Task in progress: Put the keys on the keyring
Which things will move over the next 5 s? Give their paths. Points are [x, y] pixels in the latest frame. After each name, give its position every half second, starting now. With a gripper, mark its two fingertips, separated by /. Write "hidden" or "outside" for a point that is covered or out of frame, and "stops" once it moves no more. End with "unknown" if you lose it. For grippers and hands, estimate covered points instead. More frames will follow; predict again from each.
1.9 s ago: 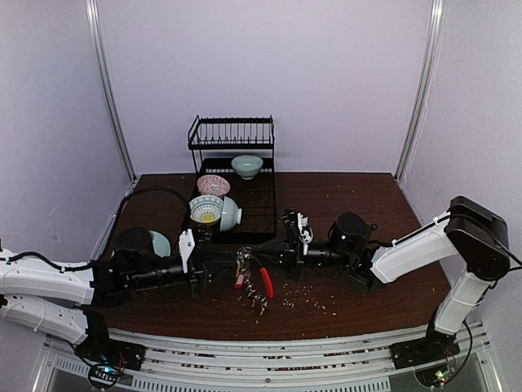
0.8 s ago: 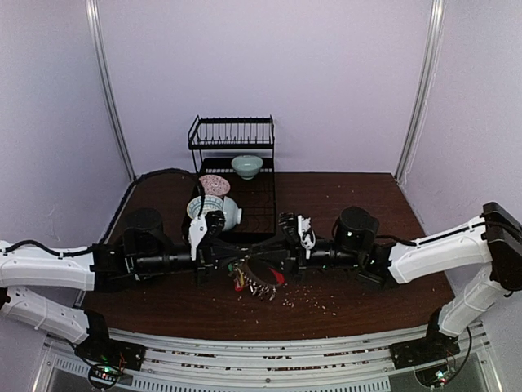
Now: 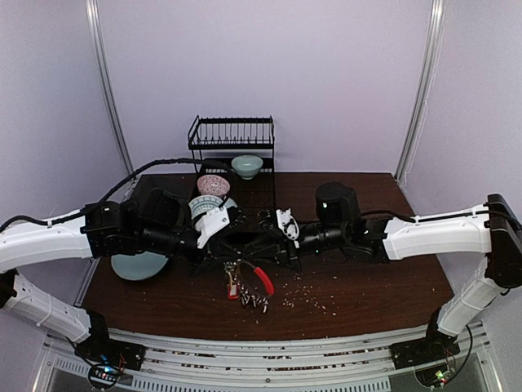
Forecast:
large keyring with red handle: [252, 283] [250, 281] [244, 281] [238, 276] [243, 271] [245, 273] [241, 266] [246, 243] [236, 243] stops
robot's left gripper: [237, 256]/[237, 256] [237, 256]/[237, 256] [221, 232]/[226, 245] [229, 226]/[231, 232] [234, 239]/[236, 244] [236, 240]/[236, 240] [227, 235]/[227, 235] [228, 212]/[228, 212] [225, 215]/[225, 215] stops
robot's right gripper: [248, 256]/[247, 248] [241, 255]/[241, 255] [244, 246]/[244, 246] [242, 236]/[242, 236] [242, 236]/[242, 236] [242, 237]/[242, 237] [276, 195]/[286, 185] [372, 214]/[383, 214] [368, 228]/[375, 223] [365, 229]/[369, 225] [364, 230]/[367, 227]

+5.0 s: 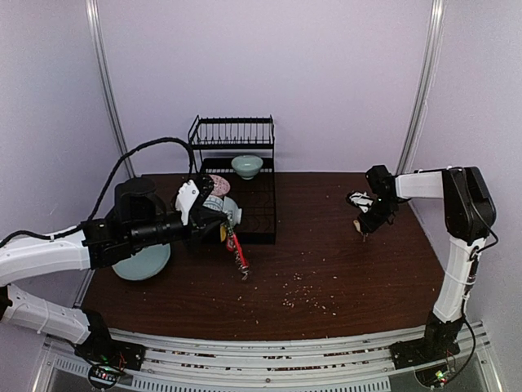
key with black tag: [368, 230] [368, 230] [368, 230] [366, 233] [355, 242] [355, 243] [355, 243] [357, 225] [310, 263] [288, 286] [288, 285]
key with cream tag: [359, 229] [359, 229] [359, 229] [361, 232] [343, 248] [343, 249] [343, 249] [362, 259] [362, 259] [362, 259] hidden
robot's right gripper: [364, 230]/[367, 227] [366, 226]/[366, 226] [362, 225]/[369, 218] [358, 233]/[362, 230] [335, 248]/[341, 243] [344, 240]/[356, 234] [349, 231]/[353, 229] [354, 207]/[354, 207] [297, 239]/[297, 239] [289, 273]/[294, 273] [301, 266]/[309, 262]

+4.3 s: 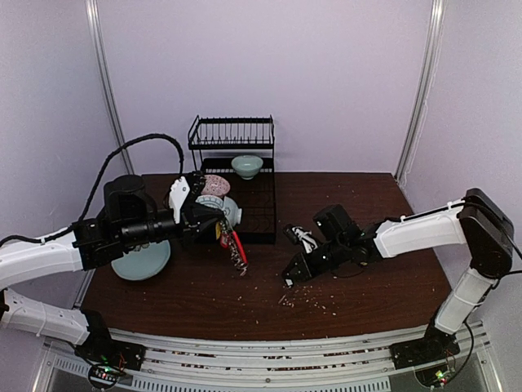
large keyring with red handle: [234, 243] [233, 245] [232, 246] [231, 247] [232, 248] [247, 271] [256, 283] [256, 282] [252, 282] stops
key with black tag: [288, 286] [288, 285] [288, 285] [288, 284] [288, 280] [284, 259] [272, 250] [261, 249] stops
robot's left gripper: [221, 214]/[221, 214] [221, 214]/[221, 214] [221, 215]/[221, 215] [221, 215]/[221, 215] [222, 216]/[222, 216] [238, 242]/[238, 242] [244, 254]/[244, 254] [247, 247]/[247, 247] stops
robot's right gripper: [284, 275]/[284, 275] [309, 257]/[318, 254] [294, 282]/[303, 277] [291, 286]/[295, 284] [292, 282]/[292, 282] [290, 246]/[290, 246] [269, 242]/[269, 242] [263, 241]/[263, 241] [261, 244]/[261, 244] [260, 241]/[260, 241] [259, 238]/[259, 238]

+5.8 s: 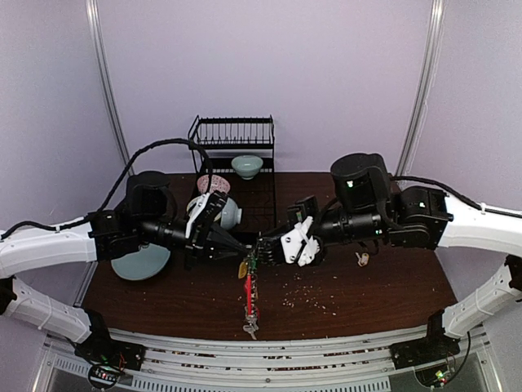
large keyring with red handle: [250, 289] [253, 284] [252, 293] [253, 292] [254, 292] [249, 292] [245, 282] [241, 277] [242, 279] stops
key with black tag: [260, 247] [271, 249] [266, 256] [262, 257] [260, 258] [259, 257] [260, 251] [254, 256] [248, 259] [245, 255] [242, 250]
robot's left gripper: [246, 252]/[246, 252] [246, 254]/[246, 254] [248, 257]/[248, 257] [249, 258]/[249, 258] [249, 258]/[249, 258] [247, 256]/[247, 256] [234, 238]/[234, 238] [232, 247]/[232, 247] stops
robot's right gripper: [262, 238]/[262, 238] [271, 241]/[271, 241] [266, 252]/[266, 252] [263, 251]/[263, 251] [261, 253]/[261, 253] [262, 247]/[262, 247] [265, 233]/[265, 233] [256, 249]/[256, 249] [249, 254]/[249, 254] stops

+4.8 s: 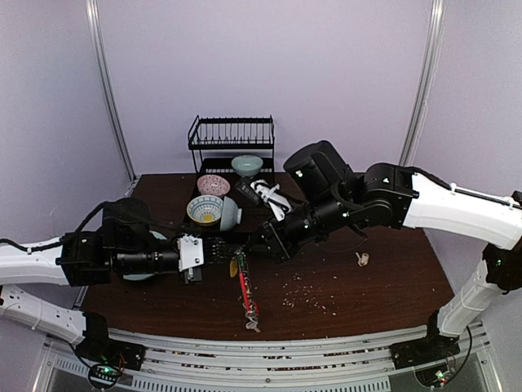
large keyring with red handle: [245, 287] [237, 275] [238, 285] [240, 274] [226, 259] [230, 270] [233, 266] [233, 268] [235, 268] [236, 268] [230, 264]
key with black tag: [244, 251] [240, 247] [237, 255] hidden [222, 232] [226, 240] [225, 238] [226, 239] [227, 243] [226, 244] [217, 234]
robot's left gripper: [233, 251]/[233, 251] [232, 248]/[232, 248] [233, 245]/[233, 245] [229, 229]/[229, 229] [217, 221]/[217, 221] [223, 227]/[223, 227] [224, 228]/[224, 228] [225, 229]/[225, 229] [227, 228]/[227, 228] [226, 227]/[226, 227] [220, 222]/[220, 222]
robot's right gripper: [245, 252]/[245, 252] [242, 253]/[242, 253] [238, 247]/[238, 247] [213, 259]/[219, 254] [246, 202]/[247, 196] [225, 223]/[228, 210] [229, 223]/[231, 214] [229, 230]/[230, 223] [230, 229]/[231, 225] [226, 223]/[227, 216] [224, 223]/[225, 206]

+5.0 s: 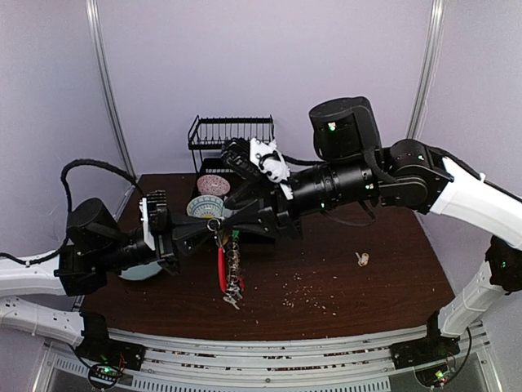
large keyring with red handle: [230, 264] [232, 268] [231, 265] [237, 243] [226, 256] [222, 248] [236, 236] [242, 223] [285, 252] [323, 254] [325, 251]
key with black tag: [217, 234] [217, 234] [218, 234] [224, 218] [223, 222] [243, 255] [236, 228] [244, 205] [277, 269] [303, 269] [303, 266]
robot's left gripper: [220, 222]/[220, 222] [220, 222]/[220, 222] [216, 214]/[219, 222] [199, 211]/[207, 225] [221, 217]/[222, 220] [220, 219]/[220, 219] [240, 222]/[240, 222] [221, 220]/[230, 244] [204, 215]/[221, 242] [182, 195]/[207, 209] [124, 199]/[150, 195]
robot's right gripper: [224, 223]/[225, 206] [223, 220]/[223, 214] [223, 216]/[223, 216] [231, 202]/[231, 202] [226, 210]/[226, 210] [227, 204]/[227, 204] [229, 194]/[229, 194] [246, 180]/[246, 180] [292, 213]/[292, 213] [325, 227]/[355, 224] [389, 201]/[415, 211]

